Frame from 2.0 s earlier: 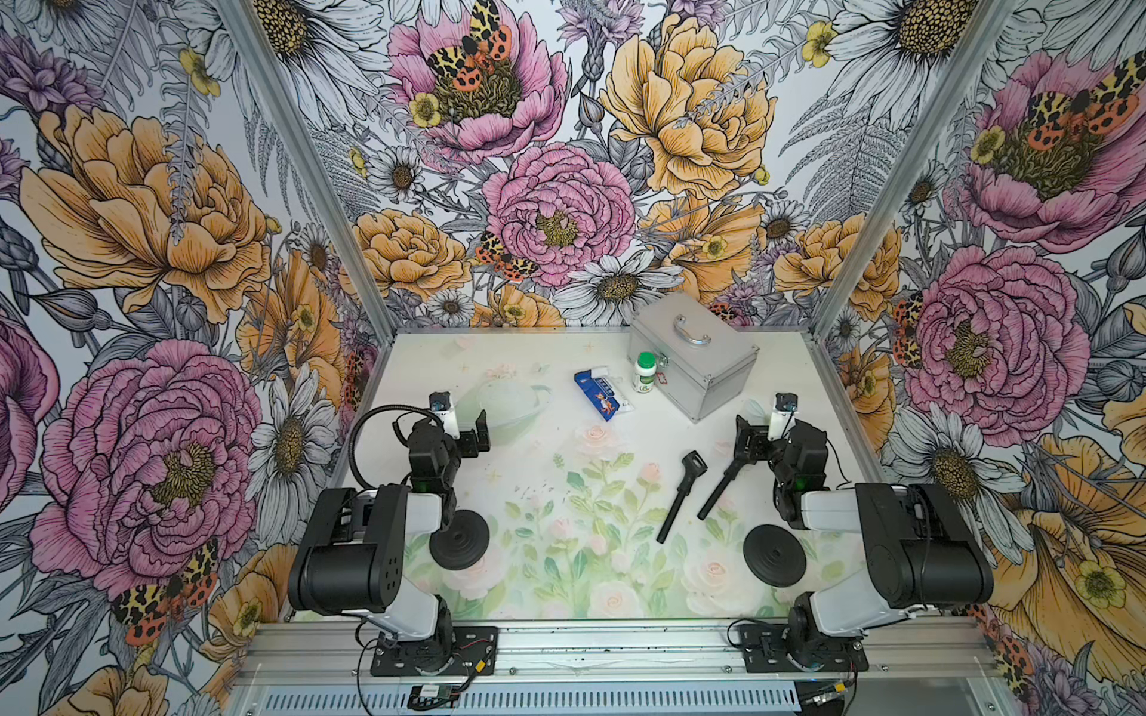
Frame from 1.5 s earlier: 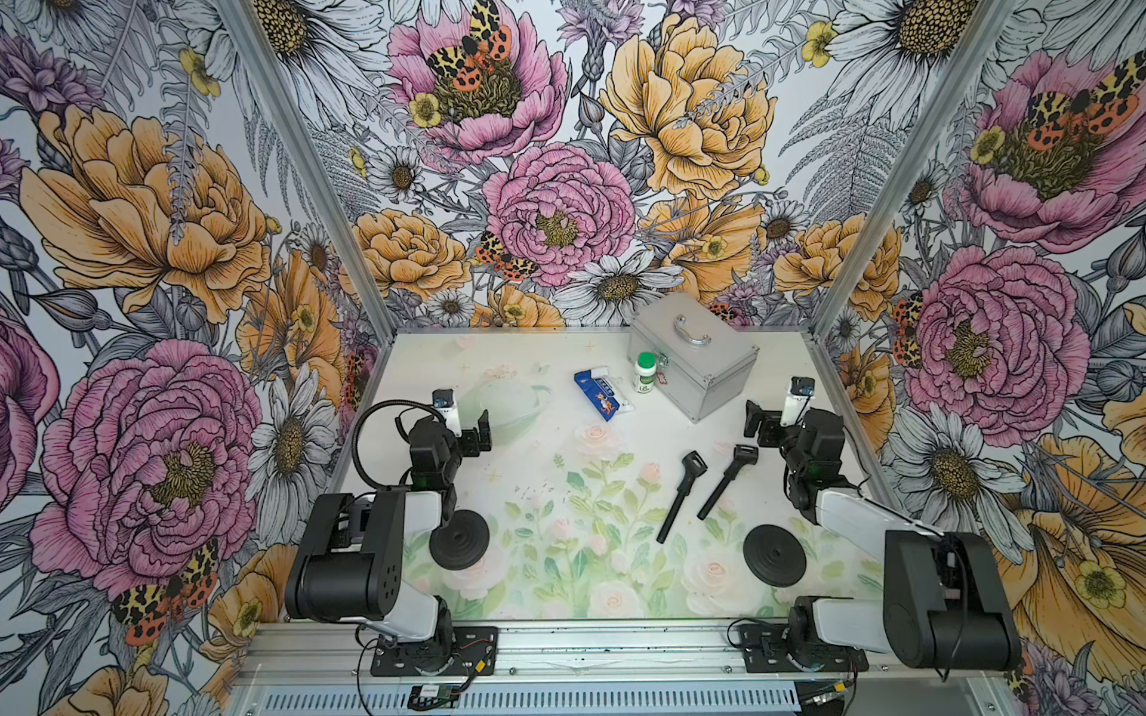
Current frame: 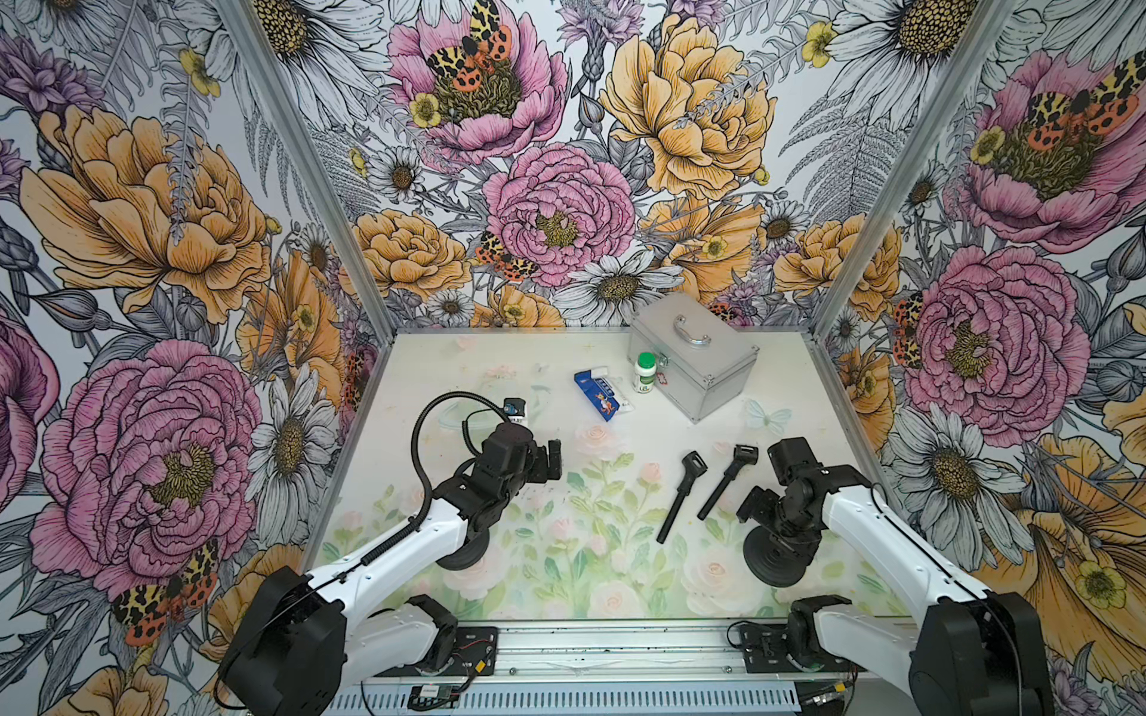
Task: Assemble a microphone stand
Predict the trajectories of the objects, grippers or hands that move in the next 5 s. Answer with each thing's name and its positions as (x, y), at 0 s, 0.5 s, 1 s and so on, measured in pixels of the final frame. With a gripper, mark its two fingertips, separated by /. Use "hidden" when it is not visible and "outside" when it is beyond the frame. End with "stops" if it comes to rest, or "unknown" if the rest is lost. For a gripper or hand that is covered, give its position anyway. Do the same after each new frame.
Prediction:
black round stand base: (775, 555) (775, 555) (775, 555) (774, 556) (768, 556) (765, 555) (765, 555) (765, 555) (753, 554) (697, 551) (641, 548)
robot's right gripper: (743, 522)/(785, 553) (735, 514)/(776, 543) (737, 515)/(776, 544) (737, 519)/(776, 548) (727, 528)/(770, 551) (665, 519)/(709, 531) (711, 518)/(754, 542) (724, 526)/(769, 549) (719, 530)/(765, 550) (678, 544)/(725, 546) (600, 548)/(641, 544)

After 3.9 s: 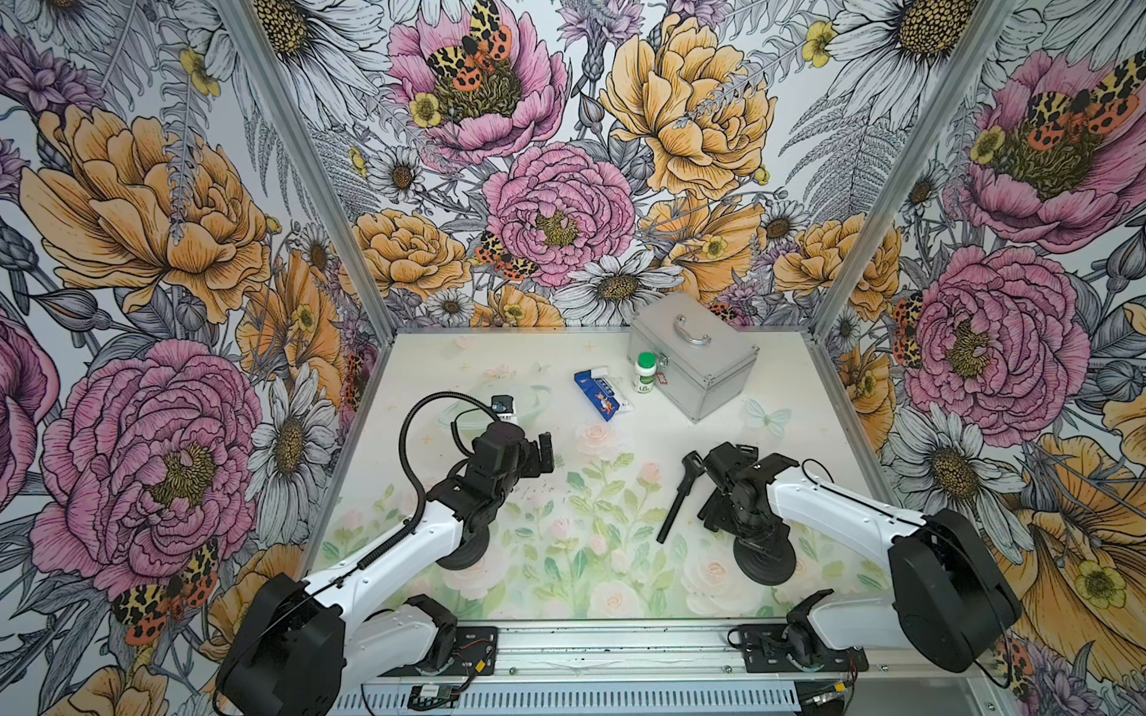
black round stand base: (765, 555) (708, 552) (652, 548) (641, 548) (641, 548) (643, 551) stops
black pole with microphone clip: (680, 494) (680, 494) (680, 494) (669, 490) (665, 487) (657, 474) (647, 457) (638, 441) (632, 430) (631, 439) (634, 442)
robot's left gripper: (501, 437)/(547, 436) (502, 439)/(548, 437) (502, 441)/(548, 439) (502, 441)/(548, 439) (503, 441)/(548, 439) (509, 433)/(555, 433) (516, 410)/(562, 413) (585, 420)/(615, 447) (618, 449)/(636, 486) (625, 462)/(628, 469) (629, 466)/(633, 473)
robot's right gripper: (720, 529)/(766, 550) (692, 543)/(740, 547) (607, 548)/(650, 544) (615, 518)/(655, 521) (649, 474)/(676, 494) (663, 474)/(684, 489) (666, 467)/(676, 471) (630, 434)/(640, 430) (622, 432)/(628, 422) (619, 442)/(625, 431) (621, 454)/(634, 431)

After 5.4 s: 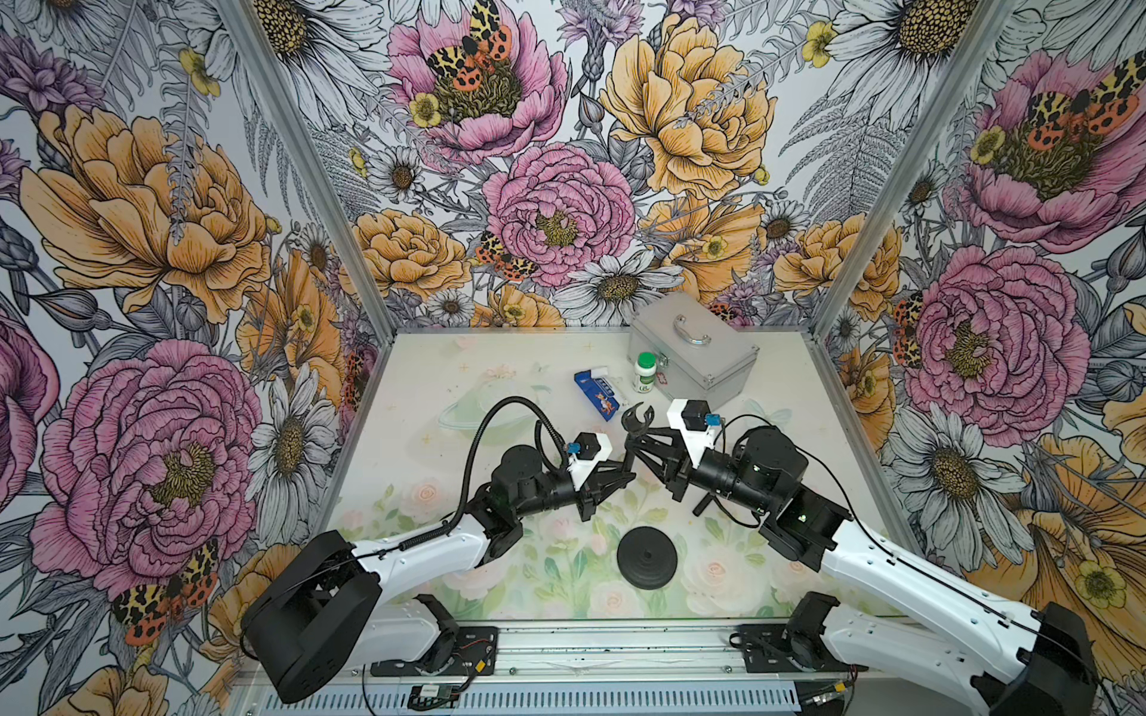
black round stand base: (646, 557) (646, 557) (646, 557) (646, 557) (646, 557) (647, 556) (647, 554) (641, 547) (634, 541) stops
black pole with microphone clip: (632, 442) (646, 470) (655, 499) (657, 512) (657, 516) (657, 516) (657, 514) (650, 509) (642, 504) stops
robot's left gripper: (630, 466)/(633, 473) (628, 453)/(642, 481) (653, 478)/(658, 509) (654, 494)/(654, 527) (658, 504)/(658, 535) (663, 511)/(662, 535) (659, 517)/(659, 530) (627, 489)/(629, 501) (615, 451)/(631, 499) (601, 393)/(629, 431) (538, 372)/(581, 383)
robot's right gripper: (627, 443)/(633, 434) (637, 468)/(642, 459) (651, 498)/(656, 489) (651, 517)/(656, 507) (655, 523)/(659, 513) (653, 524)/(658, 515) (653, 523)/(658, 513) (627, 495)/(633, 486) (629, 499)/(634, 489) (635, 508)/(640, 498) (642, 508)/(647, 498)

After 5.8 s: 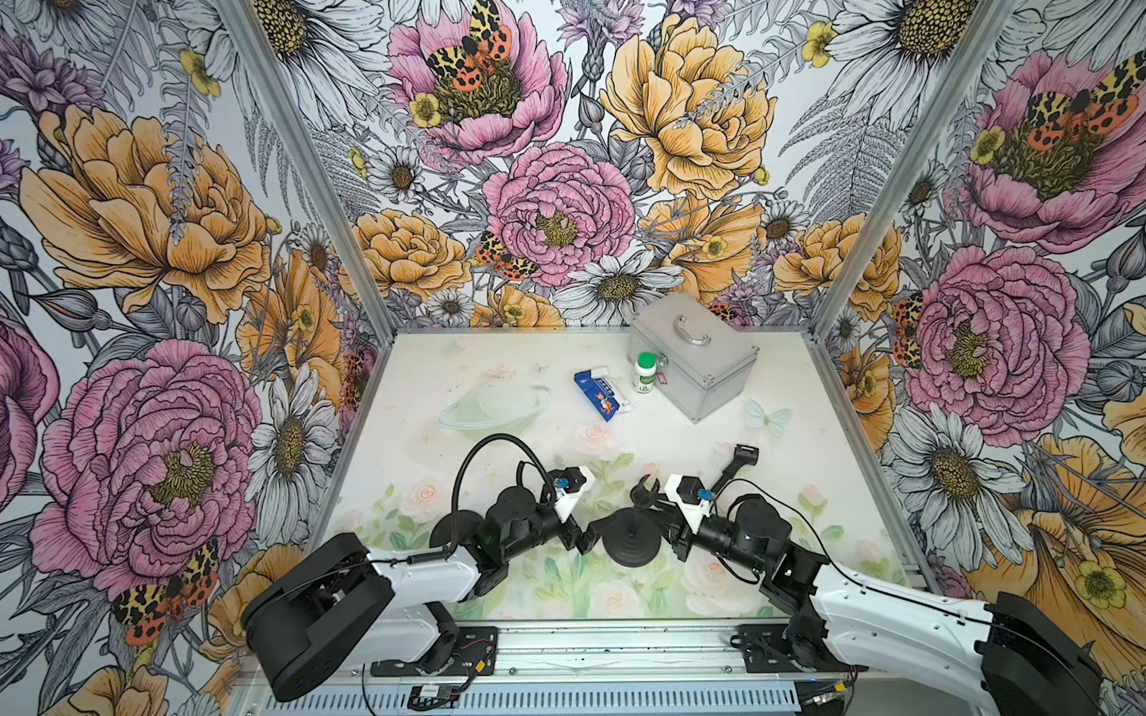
black round stand base: (630, 537) (630, 537) (630, 537) (630, 537) (630, 537) (630, 537) (630, 537) (630, 537) (629, 532) (625, 523) (623, 515)
black pole with microphone clip: (641, 501) (641, 501) (641, 501) (640, 501) (642, 501) (639, 499) (636, 498) (634, 499) (633, 496) (631, 488) (626, 479)
robot's left gripper: (590, 476)/(617, 514) (614, 441)/(639, 480) (611, 455)/(633, 498) (620, 471)/(636, 516) (619, 475)/(633, 518) (613, 476)/(627, 520) (617, 474)/(630, 516) (622, 478)/(633, 518) (635, 495)/(639, 516) (631, 497)/(632, 504) (627, 488)/(629, 495)

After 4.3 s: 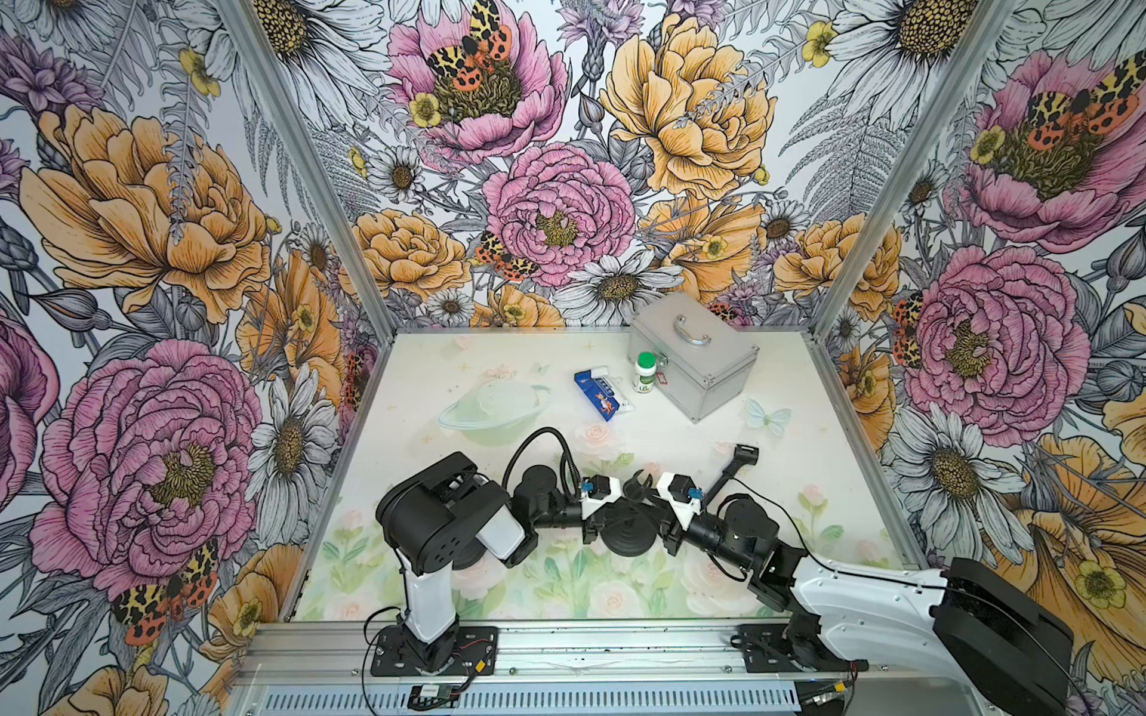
black round stand base: (627, 526) (623, 517) (623, 512) (622, 509) (616, 507) stops
black pole with microphone clip: (634, 492) (627, 482) (625, 476) (624, 471) (614, 465) (613, 465) (619, 464) stops
robot's left gripper: (636, 504)/(637, 511) (630, 492)/(631, 500) (628, 487)/(629, 494) (627, 480)/(629, 490) stops
robot's right gripper: (631, 501)/(636, 492) (627, 492)/(636, 476) (628, 491)/(634, 469) (627, 475)/(628, 472) (634, 490)/(642, 480) (607, 479)/(612, 456) (617, 470)/(622, 461) (616, 466)/(623, 458) (619, 484)/(623, 465) (617, 464)/(618, 455) (620, 462)/(627, 455)

